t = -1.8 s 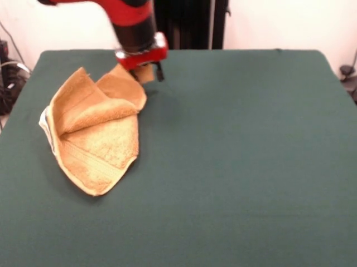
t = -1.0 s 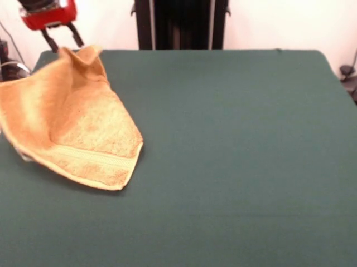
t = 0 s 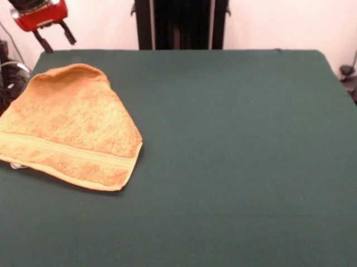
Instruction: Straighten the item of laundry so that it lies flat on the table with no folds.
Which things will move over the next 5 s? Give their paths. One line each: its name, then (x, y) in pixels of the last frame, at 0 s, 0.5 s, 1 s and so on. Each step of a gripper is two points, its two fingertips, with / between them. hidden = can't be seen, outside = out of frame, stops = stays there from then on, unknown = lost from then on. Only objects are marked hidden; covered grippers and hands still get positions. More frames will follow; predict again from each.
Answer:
gripper: (76, 46)/(59, 52) (110, 69)/(93, 76) (134, 107)/(117, 116) (133, 119)/(115, 128) (133, 120)/(115, 128) (131, 119)/(113, 128) (125, 114)/(110, 127) (116, 107)/(107, 125) (106, 105)/(104, 124) (104, 104)/(104, 123) (117, 107)/(107, 124)

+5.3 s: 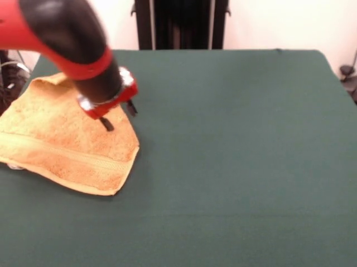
orange towel: (69, 131) (69, 131) (68, 132) (68, 132) (68, 132) (68, 132) (68, 132) (74, 131) (86, 130) (100, 128) (106, 128)
gripper: (132, 115)/(115, 126) (159, 137)/(138, 140) (148, 143)/(128, 145) (146, 144)/(125, 146) (146, 145)/(125, 147) (144, 145)/(125, 147) (131, 146)/(131, 146) (139, 144)/(139, 144) (154, 135)/(154, 135) (172, 127)/(172, 127) (178, 123)/(178, 123)

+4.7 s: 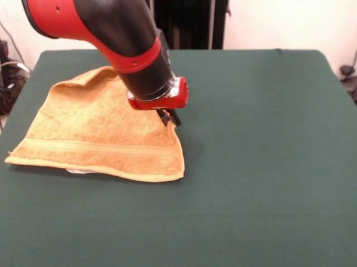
orange towel: (103, 128) (108, 128) (115, 128) (113, 127) (110, 126) (102, 123) (93, 119) (84, 116) (83, 116) (82, 116) (87, 119)
gripper: (175, 125)/(175, 125) (180, 122)/(180, 122) (186, 118)/(186, 118) (182, 111)/(182, 111) (172, 103)/(172, 103) (152, 92)/(152, 92) (102, 84)/(102, 84) (74, 80)/(74, 80) (75, 84)/(75, 84) (67, 89)/(67, 89) (71, 91)/(71, 91)

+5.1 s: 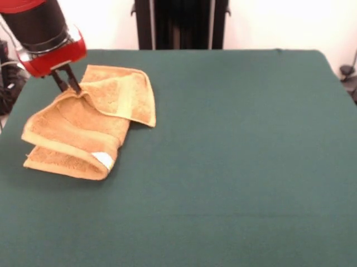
orange towel: (88, 120) (102, 132) (109, 144) (108, 148) (110, 151) (113, 152) (118, 153) (122, 155) stops
gripper: (74, 92)/(74, 92) (119, 110)/(119, 110) (152, 126)/(152, 126) (143, 132)/(143, 132) (139, 150)/(139, 150) (160, 163)/(160, 163) (182, 167)/(182, 167) (193, 175)/(193, 175) (214, 175)/(195, 179) (213, 174)/(194, 178) (205, 142)/(185, 147)

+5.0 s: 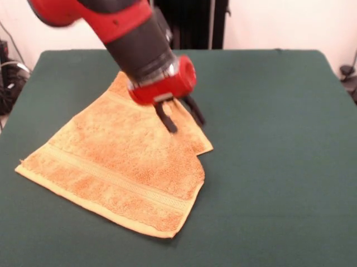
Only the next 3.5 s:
gripper: (203, 134)/(183, 139) (166, 108)/(147, 113) (147, 141)/(128, 143) (148, 141)/(128, 143) (146, 135)/(127, 142) (143, 128)/(127, 140) (137, 123)/(125, 138) (125, 122)/(123, 138)

